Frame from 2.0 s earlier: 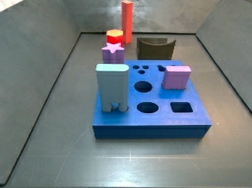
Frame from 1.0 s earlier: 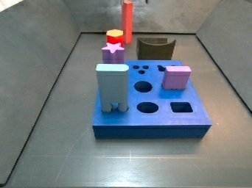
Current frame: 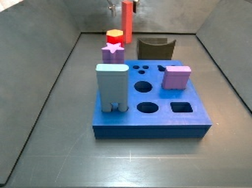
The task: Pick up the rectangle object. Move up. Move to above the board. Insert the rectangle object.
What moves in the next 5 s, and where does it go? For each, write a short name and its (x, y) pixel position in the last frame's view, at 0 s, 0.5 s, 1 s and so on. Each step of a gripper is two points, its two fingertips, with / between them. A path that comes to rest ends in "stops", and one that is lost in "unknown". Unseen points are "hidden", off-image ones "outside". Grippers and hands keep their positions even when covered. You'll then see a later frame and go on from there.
red rectangular block: (127, 22) (125, 22) (126, 22) (125, 20) (126, 10) (129, 4) (132, 2) (133, 1) (130, 2) (127, 3) (128, 4)
gripper: (134, 13)/(116, 17) (129, 14)/(121, 15) (130, 14)/(122, 16) (130, 12)/(121, 14) outside/(121, 1) outside outside outside outside outside outside

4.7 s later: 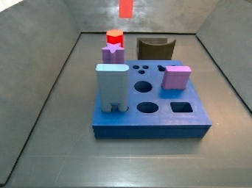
red rectangular block: (126, 3) (129, 5) (134, 6) (147, 10) (159, 20) (169, 40) (169, 55) (168, 63) (176, 66) (185, 67) (199, 68)
gripper: outside outside outside outside outside (185, 32)/(165, 28) (185, 45)/(167, 38) (182, 58)/(167, 49) (191, 60)/(176, 51) (200, 62)/(189, 52) (209, 65)/(200, 54)

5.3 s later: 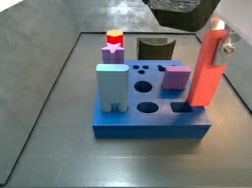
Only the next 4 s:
red rectangular block: (207, 68) (207, 68) (205, 75) (190, 75) (198, 71) (198, 73) (196, 74) (193, 79) (186, 88)
gripper: (220, 65)/(211, 54) (221, 65)/(213, 53) (219, 74)/(209, 60) (203, 74)/(193, 61) (212, 69)/(202, 56) (212, 70)/(203, 58) (210, 72)/(201, 60) (209, 74)/(200, 61) (193, 92)/(187, 77)

